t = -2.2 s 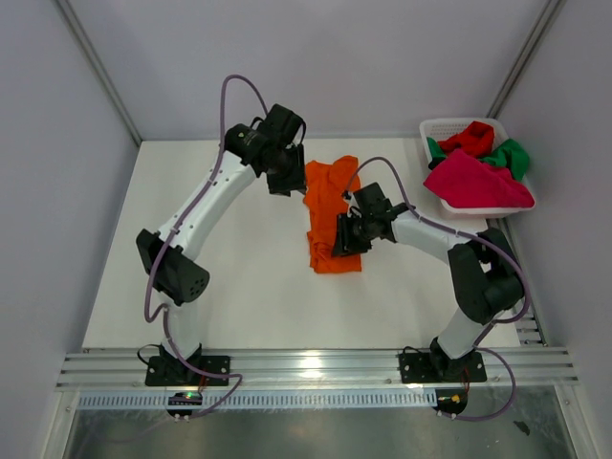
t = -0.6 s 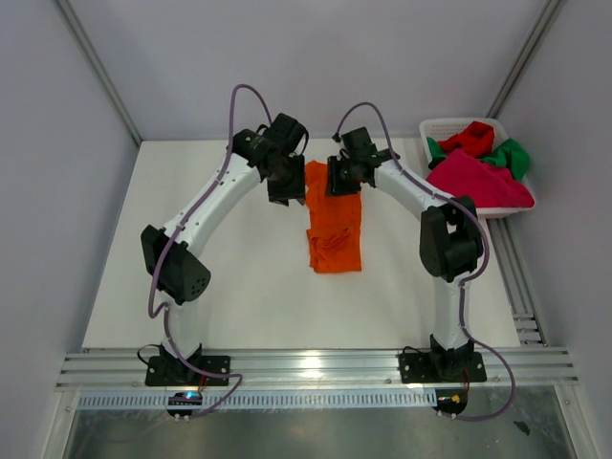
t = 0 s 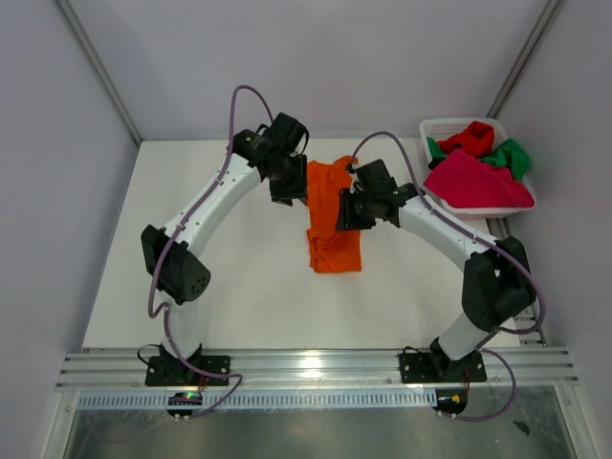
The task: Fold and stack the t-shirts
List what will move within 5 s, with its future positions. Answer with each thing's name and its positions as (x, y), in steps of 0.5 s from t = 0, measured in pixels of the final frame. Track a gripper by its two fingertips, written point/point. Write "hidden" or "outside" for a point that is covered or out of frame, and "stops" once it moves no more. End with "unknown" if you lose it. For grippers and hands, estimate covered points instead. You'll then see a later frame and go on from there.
robot's left gripper: (295, 202)/(307, 201) (295, 202)/(307, 201) (294, 205)/(306, 205) (294, 206)/(306, 205) (296, 213)/(307, 212) (293, 218)/(304, 217) (289, 216)/(300, 215) (289, 216)/(301, 215) (285, 222)/(297, 222) (286, 223)/(298, 222) (289, 229)/(301, 228)
robot's right gripper: (336, 229)/(345, 228) (327, 255)/(335, 254) (312, 212)/(320, 211) (341, 240)/(350, 239) (352, 259)/(360, 258) (330, 232)/(339, 231) (329, 240)/(338, 240) (330, 247)/(338, 246) (319, 232)/(327, 232) (324, 221)/(332, 220) (339, 222)/(347, 222)

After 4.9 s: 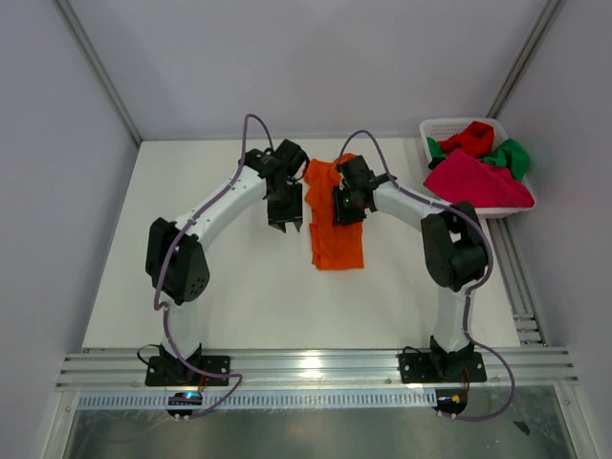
robot's left gripper: (288, 229)/(299, 228) (290, 228)/(302, 228) (290, 228)/(301, 227) (289, 227)/(301, 226) (289, 228)/(300, 227) (287, 227)/(299, 227) (285, 261)/(296, 259) (317, 281)/(327, 277) (309, 268)/(329, 262) (302, 265)/(322, 260) (308, 261)/(326, 256)
robot's right gripper: (334, 224)/(342, 223) (341, 242)/(353, 243) (342, 270)/(355, 273) (350, 275)/(364, 278) (354, 269)/(368, 272) (349, 259)/(362, 263) (351, 259)/(352, 259) stops

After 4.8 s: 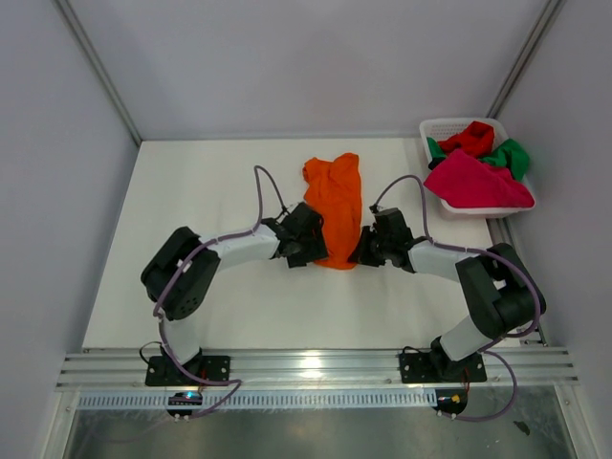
orange t-shirt: (334, 210) (334, 210) (334, 210) (334, 210) (334, 210) (335, 212) (339, 215) (340, 212) (338, 203) (340, 198) (341, 196)
robot's left gripper: (307, 262)/(325, 257) (307, 262)/(324, 257) (306, 255)/(329, 247) (304, 263)/(328, 257) (317, 261)/(319, 261) (318, 259)/(318, 259) (321, 250)/(321, 250) (328, 236)/(329, 236) (318, 200)/(318, 200) (321, 182)/(322, 182) (296, 179)/(320, 168)
robot's right gripper: (351, 260)/(352, 261) (351, 261)/(352, 261) (349, 260)/(349, 261) (348, 260)/(349, 261) (348, 260)/(349, 261) (350, 261)/(351, 261) (359, 257)/(360, 258) (359, 250)/(360, 250) (353, 204)/(354, 204) (358, 179)/(359, 179) (356, 187)/(366, 190)

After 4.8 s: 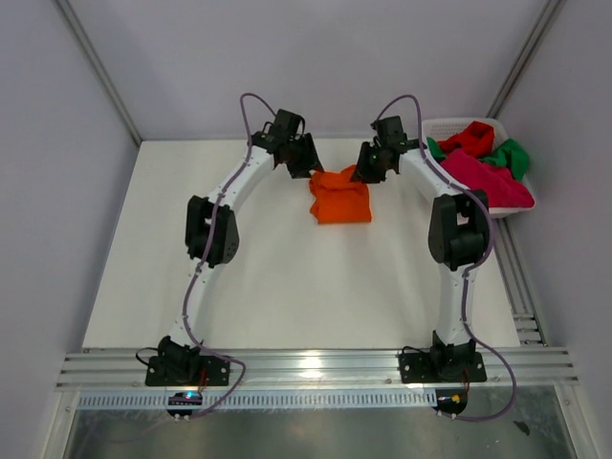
robot's left gripper: (312, 173)/(322, 169) (290, 199)/(314, 188) (287, 198)/(312, 188) (276, 173)/(304, 163) (266, 182)/(295, 172) (263, 192)/(291, 182) (259, 210)/(287, 199) stops
robot's right gripper: (352, 179)/(358, 180) (361, 197)/(371, 200) (365, 191)/(376, 193) (356, 196)/(367, 198) (341, 191)/(350, 193) (333, 178)/(342, 180) (334, 173)/(344, 175) (337, 172)/(347, 174) (326, 200)/(336, 201) (328, 221)/(338, 223) (304, 247)/(313, 246)

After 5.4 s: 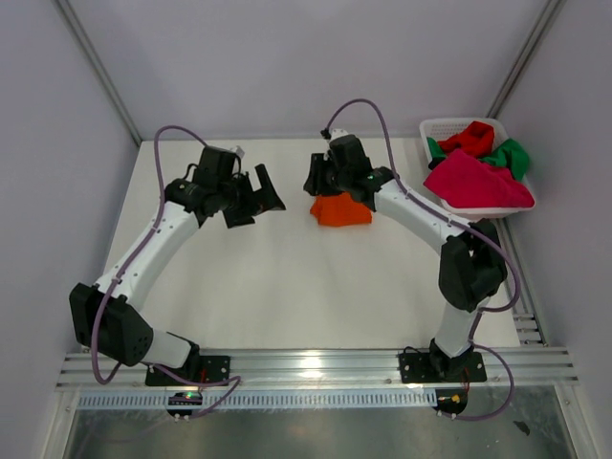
orange t-shirt: (341, 197) (341, 197) (334, 203) (316, 219) (295, 235) (286, 240) stops
robot's left gripper: (256, 218)/(284, 207) (253, 222)/(281, 211) (247, 224)/(277, 213) (244, 225)/(273, 214) (242, 224)/(271, 212) (234, 234)/(264, 221) (232, 282)/(255, 260) (232, 284)/(247, 257) (249, 279)/(265, 253) (257, 274)/(274, 249) (263, 269)/(279, 246)
robot's right gripper: (306, 188)/(317, 187) (341, 187)/(351, 187) (344, 198)/(355, 199) (339, 209)/(349, 210) (281, 238)/(291, 241) (258, 202)/(268, 205) (290, 161)/(302, 162) (304, 182)/(316, 182) (309, 183)/(321, 182) (311, 184)/(324, 183) (315, 188)/(328, 187)

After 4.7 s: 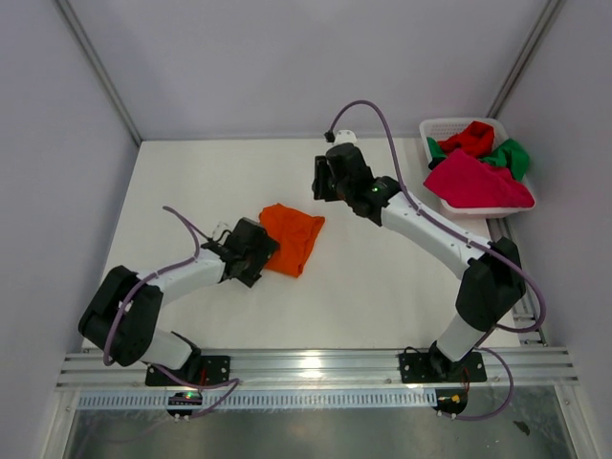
orange t-shirt: (286, 240) (287, 239) (288, 238) (259, 227) (231, 215) (211, 204) (191, 193) (173, 184) (168, 183) stops
robot's left gripper: (259, 273)/(276, 249) (269, 261)/(273, 256) (266, 253)/(268, 252) (228, 232)/(229, 231) (200, 213)/(201, 212) (181, 175)/(182, 174) (154, 181)/(156, 180) (143, 175)/(144, 174) (132, 174)/(147, 162) (140, 187)/(158, 172) (148, 213)/(165, 201)
robot's right gripper: (314, 186)/(326, 185) (316, 188)/(328, 186) (316, 189)/(329, 188) (322, 187)/(334, 186) (339, 186)/(352, 186) (346, 185)/(359, 184) (353, 188)/(365, 187) (356, 191)/(369, 190) (356, 195)/(368, 194) (355, 204)/(367, 203) (355, 209)/(367, 209)

